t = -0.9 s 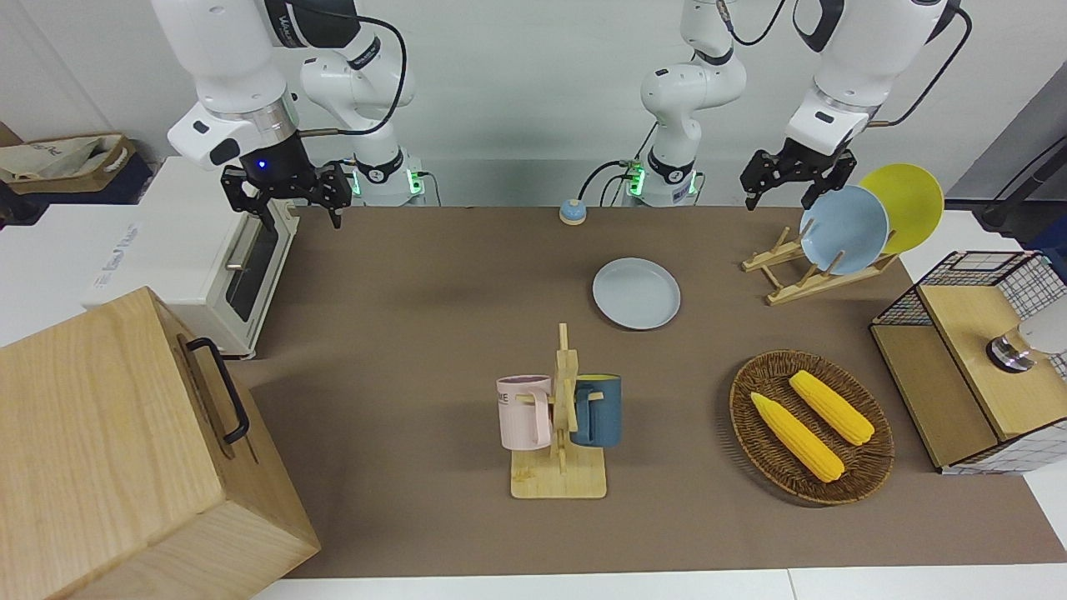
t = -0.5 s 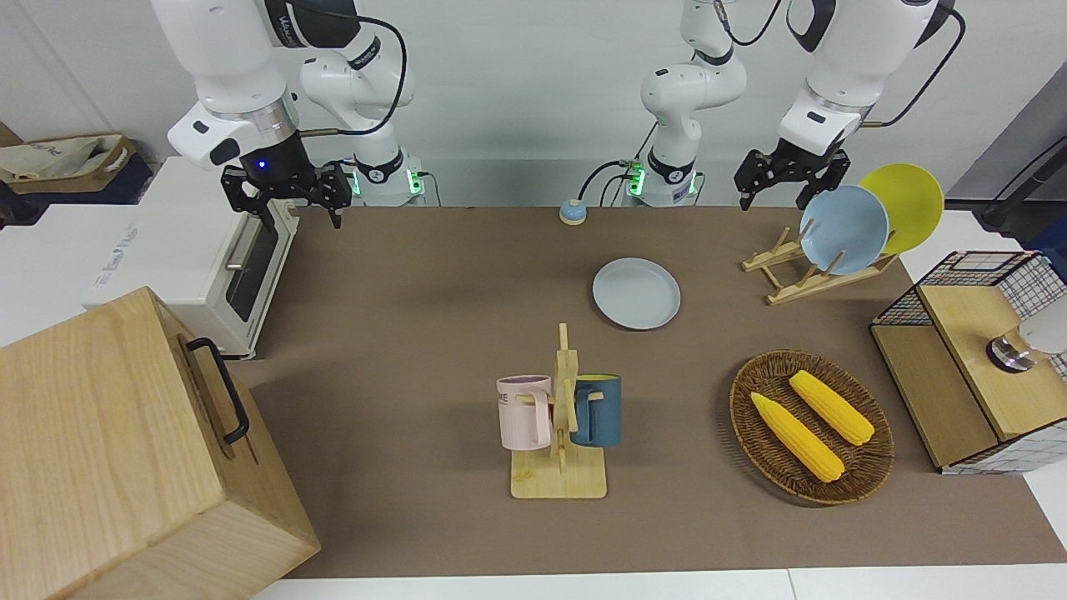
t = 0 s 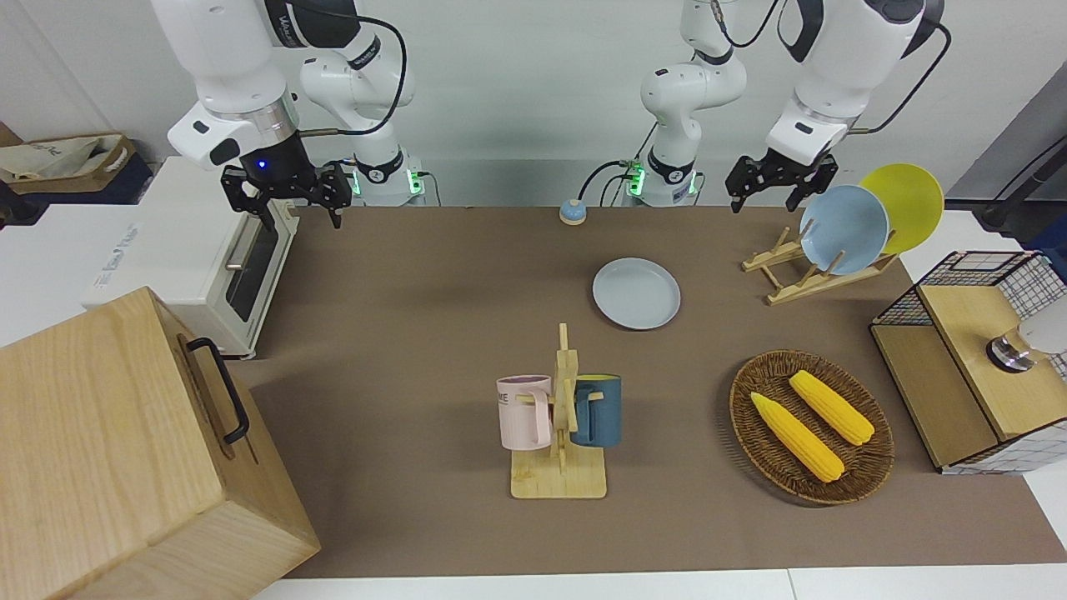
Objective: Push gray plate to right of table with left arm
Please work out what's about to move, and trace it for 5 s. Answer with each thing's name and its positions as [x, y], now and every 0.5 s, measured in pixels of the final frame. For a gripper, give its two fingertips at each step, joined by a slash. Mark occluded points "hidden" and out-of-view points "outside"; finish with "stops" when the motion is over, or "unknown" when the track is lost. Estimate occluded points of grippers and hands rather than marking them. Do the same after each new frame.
right gripper: [735, 212]/[790, 212] [712, 224]/[764, 224] [697, 241]/[746, 241] [683, 257]/[730, 257] [672, 272]/[715, 270] [658, 286]/[698, 284] [657, 288]/[695, 286] [660, 290]/[692, 289] [668, 292]/[683, 291] [672, 293]/[677, 293] [661, 292]/[666, 292]

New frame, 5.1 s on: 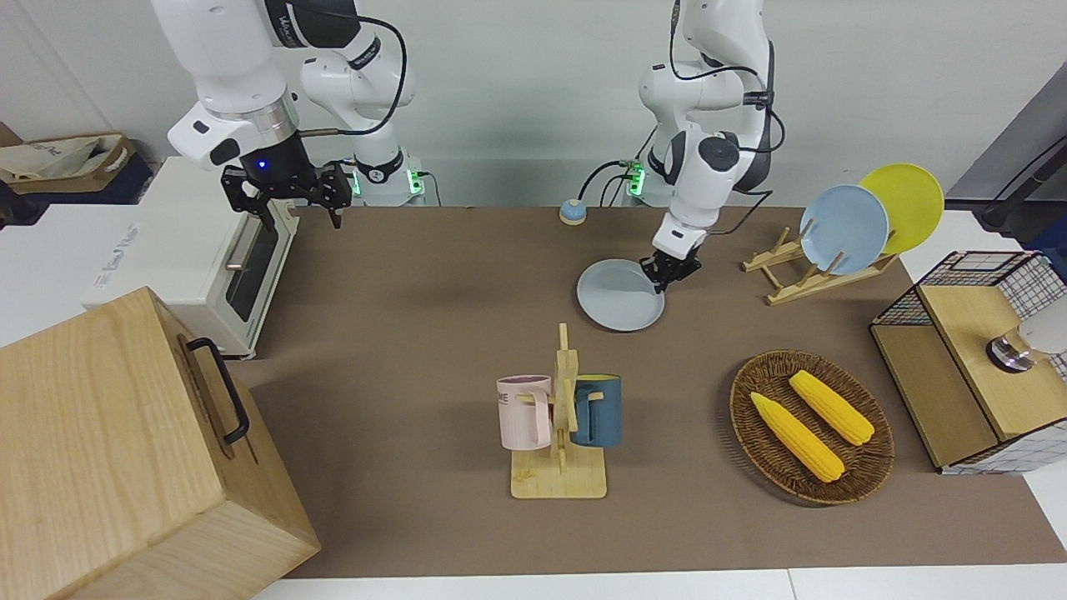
gray plate: [620, 295] [580, 293] [528, 293] [478, 292] [450, 292] [424, 293] stops
right gripper: [657, 292]/[662, 292] [615, 289]/[620, 289] [563, 287]/[568, 287] [515, 284]/[520, 284] [487, 284]/[492, 284] [462, 286]/[467, 286] [462, 291]/[482, 289] [463, 296]/[497, 290] [487, 295]/[531, 289] [547, 287]/[593, 281] [624, 272]/[672, 268]

